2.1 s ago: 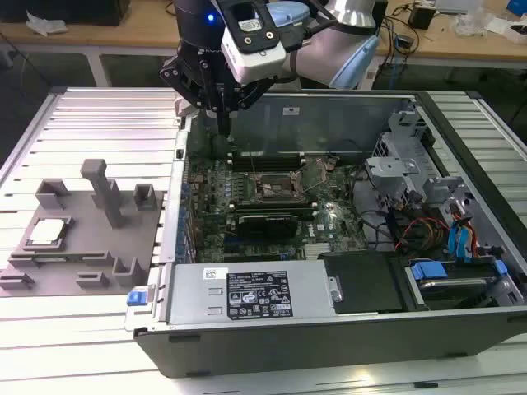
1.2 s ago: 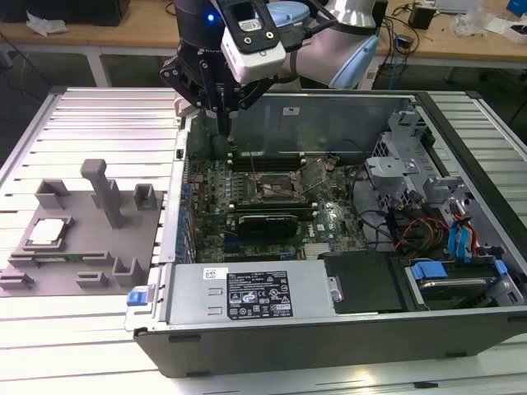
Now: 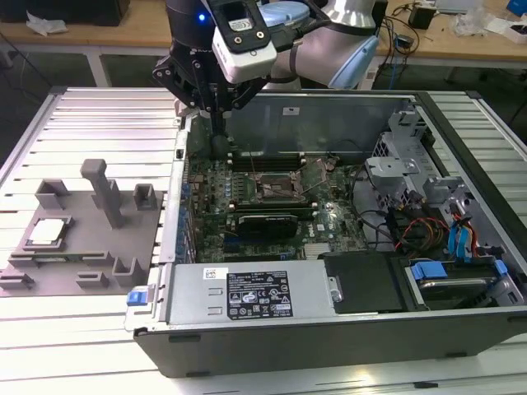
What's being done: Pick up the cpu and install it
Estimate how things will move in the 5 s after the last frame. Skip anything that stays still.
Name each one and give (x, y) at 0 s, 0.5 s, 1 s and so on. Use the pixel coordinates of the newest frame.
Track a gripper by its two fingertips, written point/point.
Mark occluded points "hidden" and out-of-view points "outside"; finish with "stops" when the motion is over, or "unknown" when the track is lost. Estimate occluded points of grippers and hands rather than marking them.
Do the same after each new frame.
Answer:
gripper: (218, 133)/(218, 133) (208, 133)/(207, 133) (201, 133)/(200, 133) (193, 133)/(192, 133) (184, 133)/(184, 133) (173, 133)/(173, 133) (161, 133)/(160, 133) (149, 133)/(149, 133) (140, 133)/(140, 133) (131, 133)/(130, 133) (123, 133)/(122, 133)

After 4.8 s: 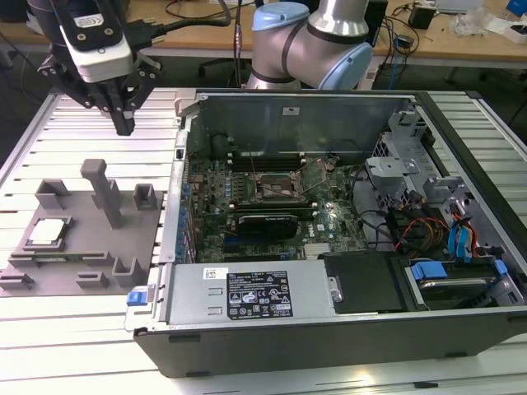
gripper: (126, 133)/(126, 133) (116, 133)/(116, 133) (105, 133)/(104, 133) (95, 133)/(94, 133) (80, 133)/(80, 133) (68, 133)/(68, 133) (54, 133)/(53, 133) (42, 133)/(42, 133) (31, 133)/(30, 133) (15, 133)/(15, 133) (1, 134)/(0, 133)

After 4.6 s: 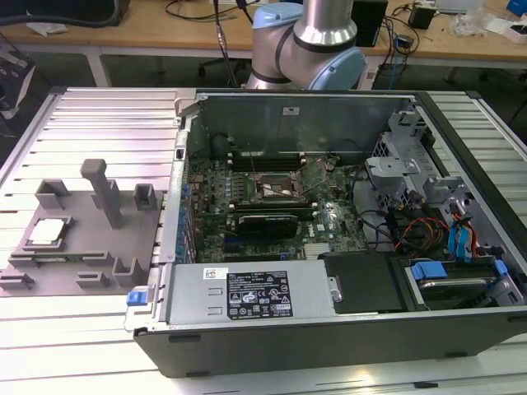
gripper: (13, 133)/(12, 133) outside outside outside outside outside outside (1, 152)/(0, 152) (9, 161)/(8, 161) (13, 169)/(12, 169) (14, 172)/(13, 172)

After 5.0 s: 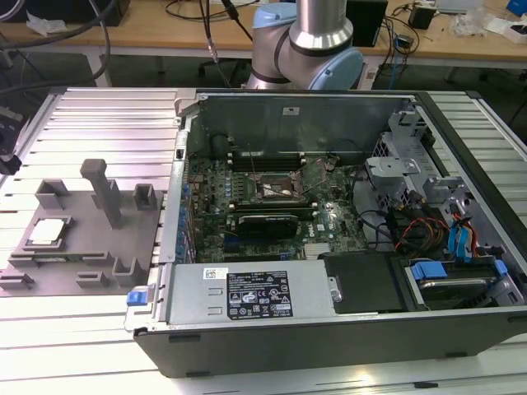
gripper: (14, 172)/(13, 172) (14, 172)/(14, 172) (15, 173)/(14, 173) (17, 176)/(16, 176) (21, 185)/(20, 185) (26, 192)/(25, 192) (30, 199)/(29, 199) (32, 207)/(32, 207) (36, 212)/(35, 212) (39, 216)/(38, 216) (42, 221)/(41, 221)

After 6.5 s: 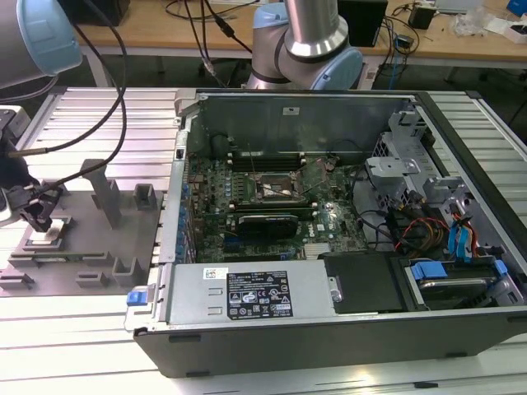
gripper: (46, 229)/(46, 229) (54, 229)/(38, 228) (61, 228)/(30, 227) (63, 231)/(32, 230) (63, 233)/(32, 232) (63, 233)/(32, 233) (64, 233)/(33, 233) (64, 233)/(33, 233) (62, 234)/(35, 234) (62, 233)/(35, 233) (57, 226)/(29, 226)

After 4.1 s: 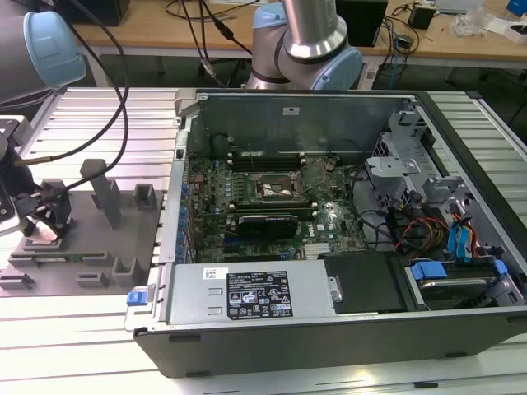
gripper: (62, 234)/(35, 234) (61, 232)/(34, 232) (56, 225)/(28, 225) (57, 227)/(29, 227) (60, 231)/(33, 231) stops

